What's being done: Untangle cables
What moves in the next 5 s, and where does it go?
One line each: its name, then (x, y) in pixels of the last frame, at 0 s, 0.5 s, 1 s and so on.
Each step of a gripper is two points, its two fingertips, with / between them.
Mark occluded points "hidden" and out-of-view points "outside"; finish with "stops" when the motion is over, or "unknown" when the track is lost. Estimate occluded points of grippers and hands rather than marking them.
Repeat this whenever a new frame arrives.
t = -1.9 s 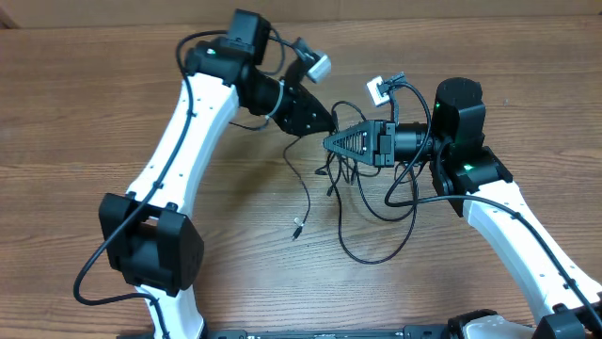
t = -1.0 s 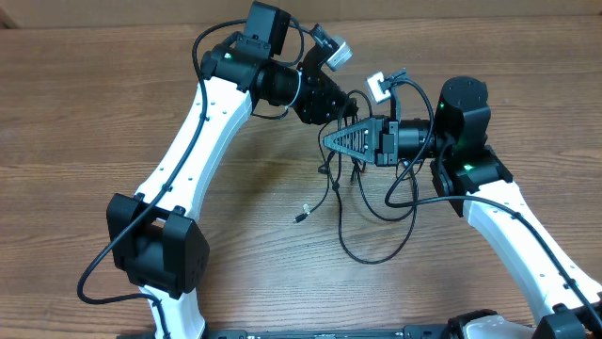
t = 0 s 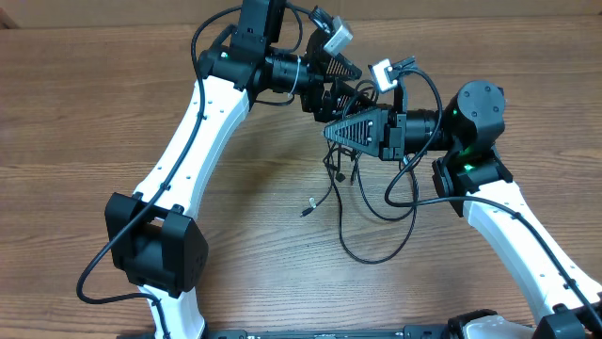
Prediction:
thin black cable with white tag: (337, 151) (337, 155) (334, 155) (335, 154) (336, 156) (337, 159) (335, 159) (320, 149) (284, 131) (293, 140) (311, 154)
black USB cable: (350, 134) (350, 137) (347, 136) (348, 136) (348, 137) (348, 140) (348, 142) (329, 133) (280, 113) (293, 121) (321, 137)
robot's left gripper: (362, 77)/(372, 104) (364, 103)/(367, 115) (346, 92)/(350, 104) (352, 93)/(358, 108) (364, 94)/(371, 114) (368, 100)/(372, 114) (365, 111)/(365, 111) (314, 96)/(314, 96) (247, 94)/(247, 94) (276, 116)/(276, 116) (312, 135)/(312, 135)
robot's right gripper: (327, 129)/(327, 129) (327, 128)/(327, 128) (327, 128)/(327, 128) (327, 128)/(327, 128) (326, 130)/(326, 130) (326, 130)/(326, 130) (326, 130)/(326, 130) (326, 144)/(324, 141) (337, 148)/(350, 155) (325, 152)/(340, 154) (323, 138)/(333, 138)

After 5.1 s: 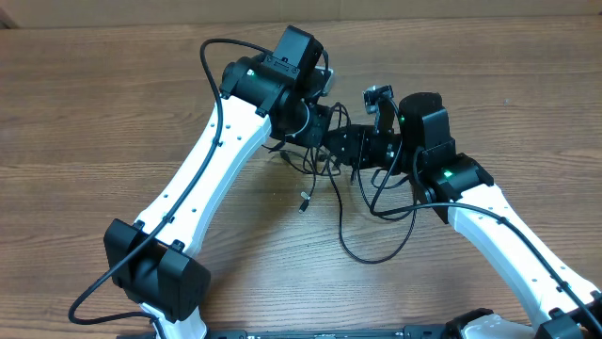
thin black cable with white tag: (312, 155) (314, 156) (303, 153) (255, 127) (250, 134) (247, 142) (252, 153) (255, 160) (255, 160) (251, 144) (246, 117)
black USB cable: (324, 139) (329, 139) (327, 143) (291, 121) (287, 151) (284, 175) stops
robot's left gripper: (316, 136)/(316, 136) (324, 135)/(325, 135) (276, 123)/(277, 123) (187, 86)/(187, 86) (140, 70)/(141, 70) (218, 72)/(219, 72) (186, 86)/(198, 86) (210, 132)/(233, 129) (244, 143)/(267, 145) (255, 164)/(256, 164) (214, 73)/(214, 73)
robot's right gripper: (323, 137)/(333, 137) (329, 132)/(330, 131) (373, 166)/(373, 166) (392, 162)/(392, 162) (412, 154)/(420, 161) (377, 145)/(387, 150) (375, 150)/(384, 154) (374, 152)/(386, 157) stops

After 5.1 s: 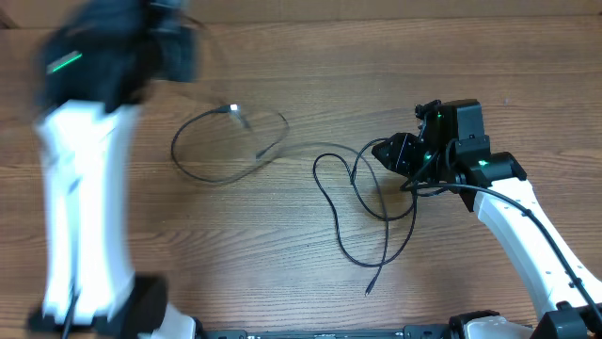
thin black cable with white tag: (245, 111) (169, 120) (92, 128) hidden (24, 130) (56, 130) (98, 130) stops
robot's left gripper: (163, 46)/(163, 46) outside outside outside outside outside outside/(23, 41) (158, 69)/(195, 62) (255, 85)/(292, 90) (304, 132)/(336, 131) (338, 155)/(367, 153)
robot's right gripper: (376, 152)/(389, 157) (376, 151)/(389, 157) (376, 152)/(389, 157) (377, 151)/(390, 156) (377, 151)/(390, 157) (378, 153)/(390, 158) (378, 154)/(390, 159) (408, 180)/(430, 191) (452, 175)/(491, 207) stops

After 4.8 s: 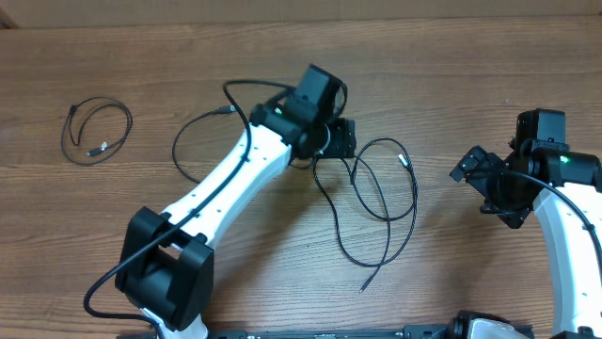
long black cable with silver plug: (369, 196) (369, 196) (357, 172) (322, 123) (281, 112) (273, 133) (288, 147) (286, 147) (286, 153) (250, 150) (162, 141)
black USB cable: (284, 173) (284, 173) (277, 164) (250, 149) (233, 146) (232, 153) (237, 160) (237, 160) (256, 173) (293, 180) (309, 179)
robot's left gripper: (326, 147)/(355, 145) (346, 175)/(368, 174) (345, 169)/(346, 169) (294, 43)/(295, 43) (248, 0)/(249, 0) (299, 47)/(299, 47) (312, 61)/(312, 62) (311, 71)/(311, 72) (298, 68)/(298, 69) (159, 19)/(160, 19) outside
robot's right gripper: (455, 175)/(493, 207) (454, 175)/(492, 207) (454, 176)/(492, 208) (454, 175)/(492, 207) (454, 175)/(492, 207) (415, 158)/(446, 177) (344, 145)/(373, 152) (301, 154)/(320, 160) (338, 177)/(338, 177) (393, 187)/(393, 187) (414, 188)/(414, 188)

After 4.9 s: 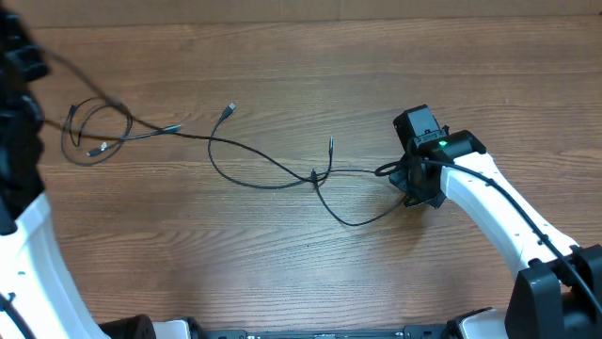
long black cable with silver plug: (169, 134) (132, 169) (132, 173) (144, 186) (147, 185) (147, 185) (147, 185) (148, 184) (150, 184) (129, 180) (96, 175)
black USB cable: (309, 179) (310, 181) (310, 181) (310, 179) (310, 179) (310, 179) (310, 179) (315, 176) (327, 169) (322, 170) (316, 173)
robot's left gripper: outside outside outside (4, 126)/(37, 80) (162, 90)/(209, 84) (237, 140)/(274, 147) (264, 184)/(299, 197) (273, 209)/(291, 219) (279, 187)/(280, 187) (156, 121)/(156, 121) outside

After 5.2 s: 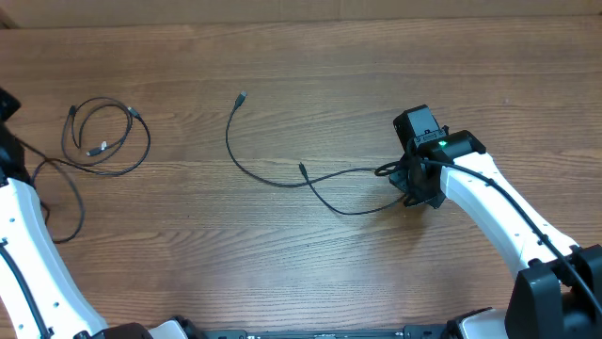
long black cable with silver plug: (83, 174) (94, 184) stops
black USB cable: (316, 173) (314, 173) (286, 169) (280, 171) (278, 168) (275, 165) (272, 161) (271, 159) (271, 154) (243, 137) (199, 122)
robot's left gripper: outside (3, 142)/(45, 102) (142, 133)/(180, 107) (228, 130)/(263, 119) (263, 141)/(280, 116) (272, 141)/(281, 110) (278, 138)/(285, 105) (297, 133)/(304, 100) (306, 117)/(306, 116) (243, 104)/(243, 104) (65, 50)/(66, 50)
robot's right gripper: (414, 188)/(414, 188) (399, 178)/(401, 179) (312, 175)/(312, 175) (296, 198)/(296, 198) (290, 192)/(290, 192) (281, 178)/(281, 178) (275, 173)/(275, 173) (268, 174)/(268, 174) (269, 176)/(269, 176) (301, 194)/(327, 194) (350, 188)/(384, 191)

